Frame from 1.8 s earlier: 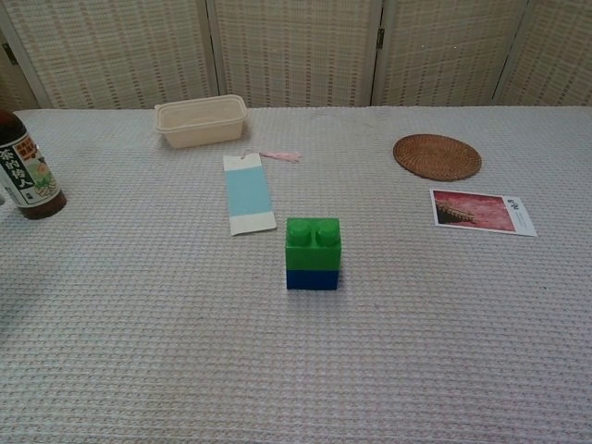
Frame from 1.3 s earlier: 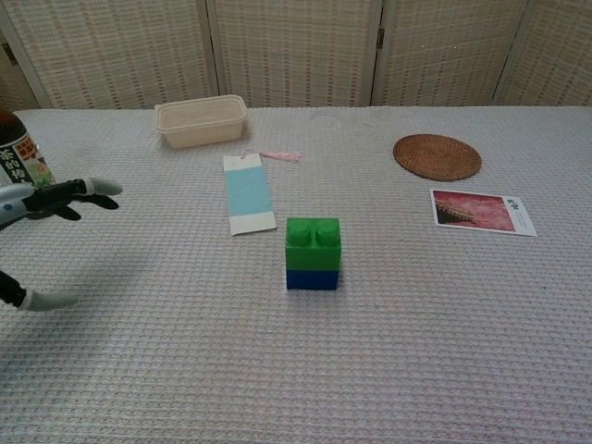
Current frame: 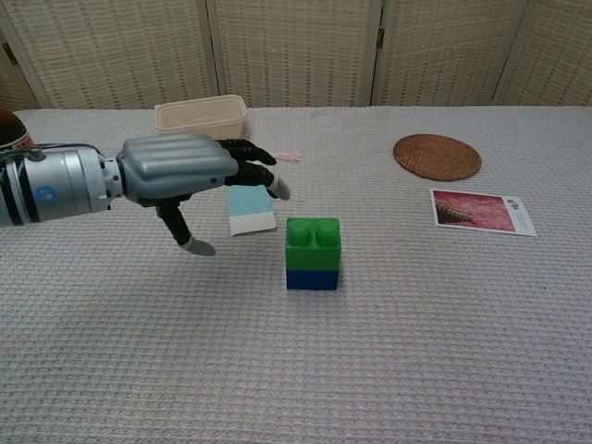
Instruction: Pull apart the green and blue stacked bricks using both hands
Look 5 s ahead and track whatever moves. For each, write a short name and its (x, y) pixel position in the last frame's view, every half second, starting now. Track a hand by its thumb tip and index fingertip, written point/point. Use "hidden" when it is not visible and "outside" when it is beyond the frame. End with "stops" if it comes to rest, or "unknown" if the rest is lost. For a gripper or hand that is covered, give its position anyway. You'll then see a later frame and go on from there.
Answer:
green toy brick: (313, 243) (313, 243) (313, 243) (312, 244) (302, 245) (295, 237) (288, 221) (272, 201) (263, 178) (260, 153) (256, 136)
blue toy brick: (313, 263) (313, 263) (313, 263) (312, 263) (304, 264) (300, 257) (296, 241) (282, 222) (276, 201) (277, 178) (274, 162)
left robot hand: (216, 253)/(289, 197) (253, 272)/(340, 219) (270, 271)/(355, 222) (280, 275)/(362, 228) (277, 276)/(338, 241) (279, 268)/(328, 235) (274, 253)/(321, 219) (259, 234)/(305, 197) (252, 213)/(297, 172) (252, 190)/(294, 143) (249, 175)/(288, 126)
right robot hand: outside outside outside outside outside outside outside outside outside (460, 176)/(424, 129) (371, 174)/(344, 130)

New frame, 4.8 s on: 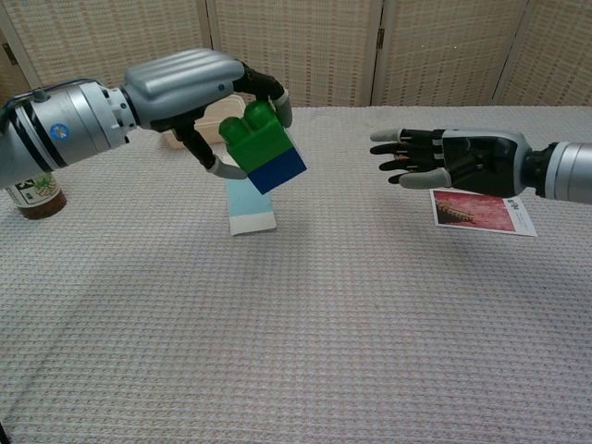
green toy brick: (254, 137) (258, 135) (268, 137) (270, 138) (270, 139) (271, 138) (264, 126) (217, 138) (145, 187) (89, 218) (86, 234)
blue toy brick: (272, 163) (277, 162) (285, 164) (286, 165) (287, 166) (290, 166) (300, 165) (352, 163) (476, 156) (548, 181) (532, 220)
left robot hand: (248, 175)/(286, 127) (252, 176)/(290, 126) (261, 177)/(300, 129) (262, 178)/(301, 129) (261, 179)/(301, 129) (262, 178)/(302, 127) (258, 167)/(297, 115) (211, 178)/(248, 126) (140, 225)/(177, 174) (84, 251)/(117, 208) (74, 266)/(115, 223)
right robot hand: (400, 181)/(370, 137) (329, 162)/(306, 119) (300, 168)/(291, 130) (290, 172)/(287, 136) (286, 174)/(285, 139) (290, 177)/(290, 143) (303, 180)/(302, 145) (358, 182)/(350, 138) (486, 180)/(468, 124) (561, 204)/(531, 151) (543, 243)/(512, 192)

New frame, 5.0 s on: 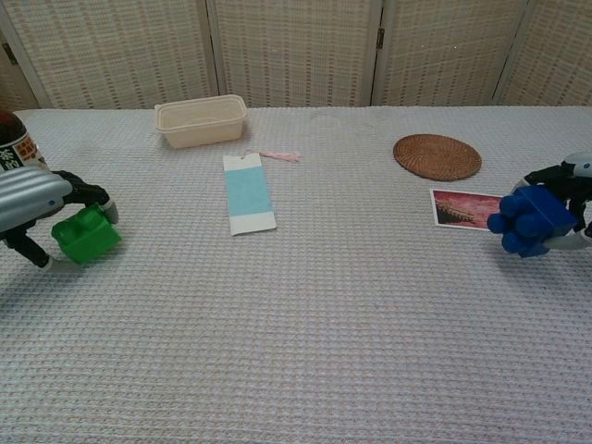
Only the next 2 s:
green toy brick: (86, 234) (100, 234) stops
blue toy brick: (532, 220) (486, 223) stops
left robot hand: (74, 266)/(115, 223) (83, 263)/(130, 191) (79, 259)/(127, 177) outside outside
right robot hand: (543, 243)/(512, 192) (546, 233)/(501, 172) (581, 203)/(524, 133) outside outside

